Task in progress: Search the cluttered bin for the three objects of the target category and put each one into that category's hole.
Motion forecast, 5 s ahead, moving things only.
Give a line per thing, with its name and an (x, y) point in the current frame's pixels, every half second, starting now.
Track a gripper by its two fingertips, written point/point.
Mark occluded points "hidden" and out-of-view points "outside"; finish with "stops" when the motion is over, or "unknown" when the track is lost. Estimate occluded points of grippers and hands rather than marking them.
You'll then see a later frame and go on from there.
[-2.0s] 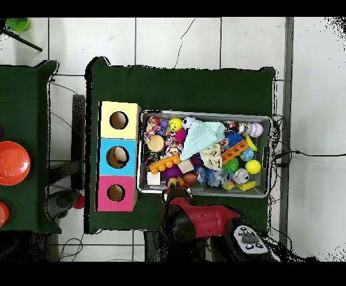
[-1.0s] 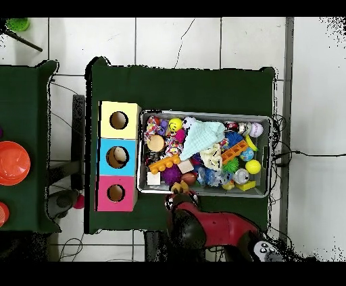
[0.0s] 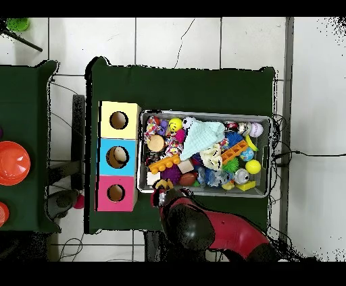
tan plush dog: (164, 186) (144, 194) (129, 202) (117, 205) (110, 206) (110, 205) (113, 203) stops
gripper: (166, 186)/(166, 186) (147, 194)/(147, 194) (133, 203)/(133, 203) (116, 205)/(116, 205) (108, 207)/(108, 207) (110, 206)/(110, 206) (113, 203)/(113, 203) stops

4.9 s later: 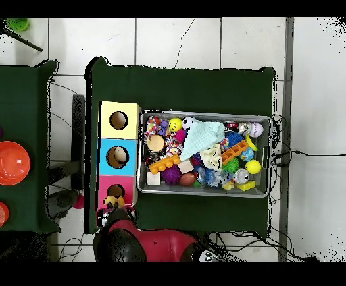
tan plush dog: (114, 202) (114, 201) (111, 204) (111, 203) (110, 203) (110, 203) (110, 203) (110, 203) (111, 200) (111, 196) (112, 191)
gripper: (115, 202)/(115, 202) (114, 201)/(114, 201) (112, 204)/(112, 204) (111, 203)/(111, 203) (111, 204)/(111, 204) (111, 203)/(111, 203) (110, 204)/(110, 204) (110, 203)/(110, 203) (111, 201)/(111, 201) (111, 196)/(111, 196) (112, 190)/(113, 190)

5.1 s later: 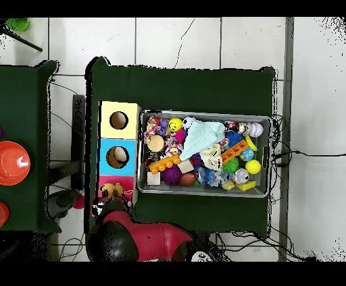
gripper: (112, 190)/(112, 190) (107, 190)/(120, 190) (108, 191)/(120, 190) (111, 196)/(123, 195) (119, 191)/(119, 191) (118, 190)/(118, 190) (119, 191)/(119, 191) (111, 197)/(111, 197) (98, 207)/(98, 207) (102, 206)/(102, 206) (104, 204)/(104, 204)

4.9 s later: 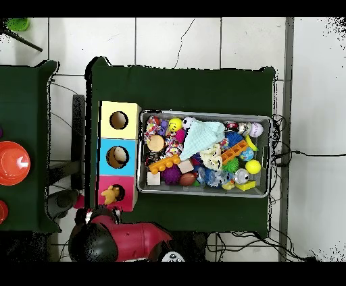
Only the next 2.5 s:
small orange bowl: (1, 212) (2, 213) (3, 214) (3, 209) (1, 203) hidden
gripper: (104, 204)/(104, 204) (110, 202)/(110, 202) (112, 198)/(112, 198) (113, 197)/(113, 197) (118, 192)/(118, 192) (125, 192)/(125, 192)

